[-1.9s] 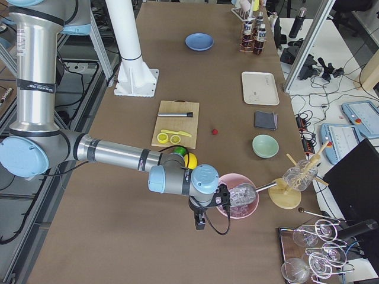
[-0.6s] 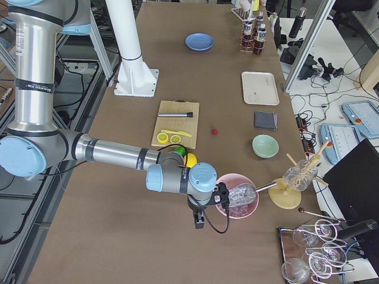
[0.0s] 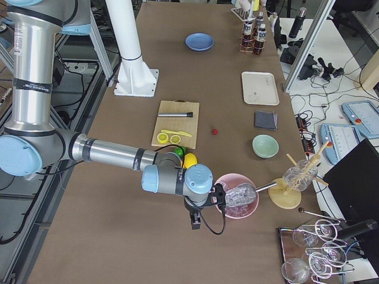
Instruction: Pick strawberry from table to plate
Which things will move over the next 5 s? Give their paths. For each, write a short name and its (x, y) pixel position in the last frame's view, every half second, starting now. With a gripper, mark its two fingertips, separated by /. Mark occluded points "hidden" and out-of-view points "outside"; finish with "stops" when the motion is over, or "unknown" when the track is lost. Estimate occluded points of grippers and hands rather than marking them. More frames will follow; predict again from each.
blue plate: (200, 41) (200, 41) (200, 41) (200, 41) (200, 41) (200, 41) (200, 42) (202, 43) (203, 44) (208, 55) (212, 66)
robot's left gripper: (210, 0)/(208, 4) (212, 4)/(210, 6) (214, 5)/(212, 7) (212, 14)/(210, 17) (207, 26)/(206, 28) (206, 33)/(204, 35) (206, 37)/(204, 39) (205, 39)/(205, 40) (205, 40)/(205, 40) (213, 43)/(213, 43) (219, 59)/(219, 59)
robot's right gripper: (192, 201)/(194, 223) (191, 201)/(193, 223) (198, 197)/(202, 218) (205, 189)/(207, 210) (208, 181)/(209, 201) stops

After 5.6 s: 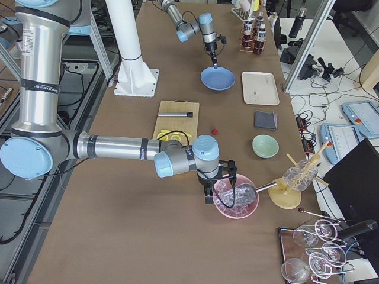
blue plate: (218, 78) (216, 80) (213, 83) stops
robot's left gripper: (216, 71)/(216, 71) (213, 74)/(213, 75) (212, 73)/(212, 74) (218, 54)/(217, 58) (222, 32)/(219, 37) (218, 11)/(216, 15) (213, 7)/(213, 12) stops
robot's right gripper: (209, 181)/(210, 200) (209, 180)/(210, 200) (210, 179)/(211, 199) (220, 162)/(220, 181) (226, 134)/(225, 149) (221, 120)/(220, 133) (217, 121)/(216, 133) (215, 124)/(214, 134) (216, 127)/(215, 137) (216, 127)/(215, 136) (214, 129)/(213, 136)

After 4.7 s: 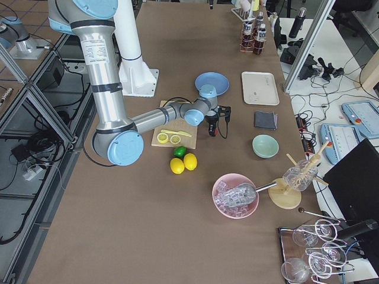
red strawberry: (215, 131) (215, 120) (216, 108) (216, 97) (215, 89) (214, 84) (212, 84) stops
robot's left gripper: (212, 8)/(211, 12) (212, 8)/(211, 12) (211, 8)/(211, 12) (209, 8)/(208, 12) (205, 7)/(205, 12) stops
robot's right gripper: (215, 128)/(214, 136) (214, 128)/(213, 135) (214, 115)/(213, 119) (213, 94)/(211, 97) (213, 83)/(211, 86) (213, 83)/(211, 86) (210, 84)/(208, 87) (214, 79)/(209, 86) (219, 73)/(213, 82) (231, 96)/(228, 107) (232, 136)/(233, 150)

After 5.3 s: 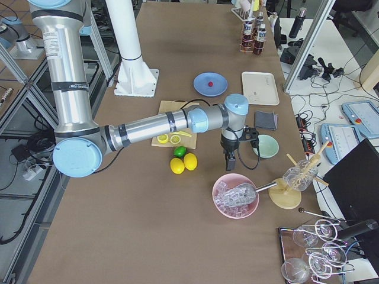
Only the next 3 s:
robot's left gripper: outside/(204, 3) outside stops
robot's right gripper: (226, 153)/(228, 169) (210, 182)/(211, 202) (199, 194)/(198, 216) (196, 196)/(194, 217) (194, 197)/(192, 219) stops

